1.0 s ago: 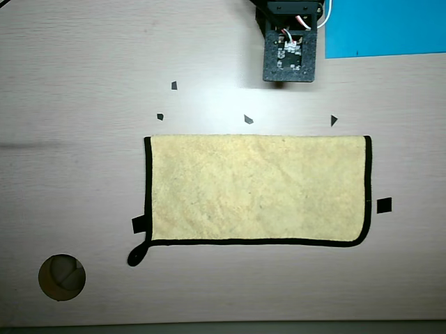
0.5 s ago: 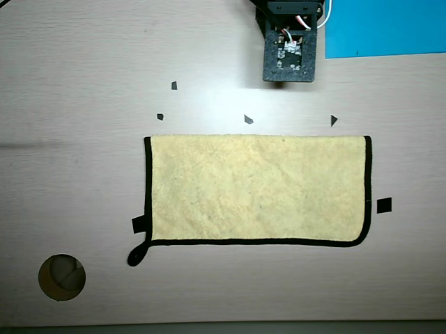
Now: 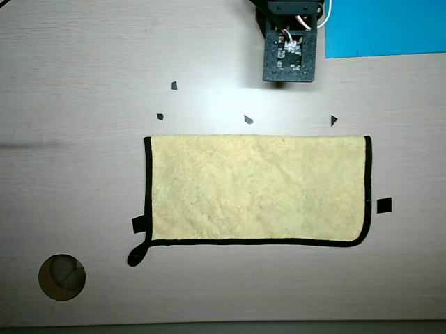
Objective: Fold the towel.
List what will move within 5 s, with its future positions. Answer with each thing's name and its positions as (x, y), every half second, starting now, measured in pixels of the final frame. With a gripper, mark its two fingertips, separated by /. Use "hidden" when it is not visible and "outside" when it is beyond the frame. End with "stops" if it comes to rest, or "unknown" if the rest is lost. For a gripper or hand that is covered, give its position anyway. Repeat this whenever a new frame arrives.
yellow towel with black trim: (257, 190) (257, 190) (257, 190) (257, 190) (257, 190) (257, 190) (257, 190) (258, 190) (263, 192) (273, 195) (292, 202)
gripper: (272, 39)/(273, 39) (272, 39)/(273, 39) (272, 39)/(273, 39) (257, 56)/(257, 56) (218, 94)/(218, 98) (178, 132)/(169, 149) (173, 139)/(168, 159) (162, 143)/(162, 149) (177, 146)/(177, 146) (190, 175)/(190, 175) (266, 187)/(267, 187)

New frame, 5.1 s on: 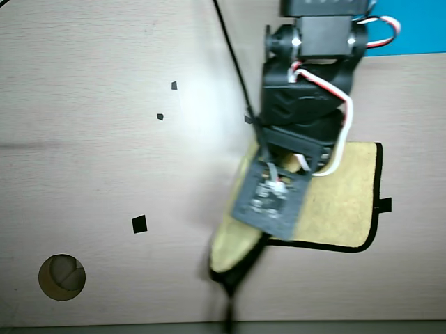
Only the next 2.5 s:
yellow towel with black trim: (296, 203) (318, 198) (327, 196) (332, 195) (337, 193) (341, 191)
gripper: (281, 187)/(282, 187) (347, 173)/(347, 173) (371, 180)/(372, 180) (388, 166)/(389, 166) (371, 163)/(395, 165) (333, 137)/(341, 141)

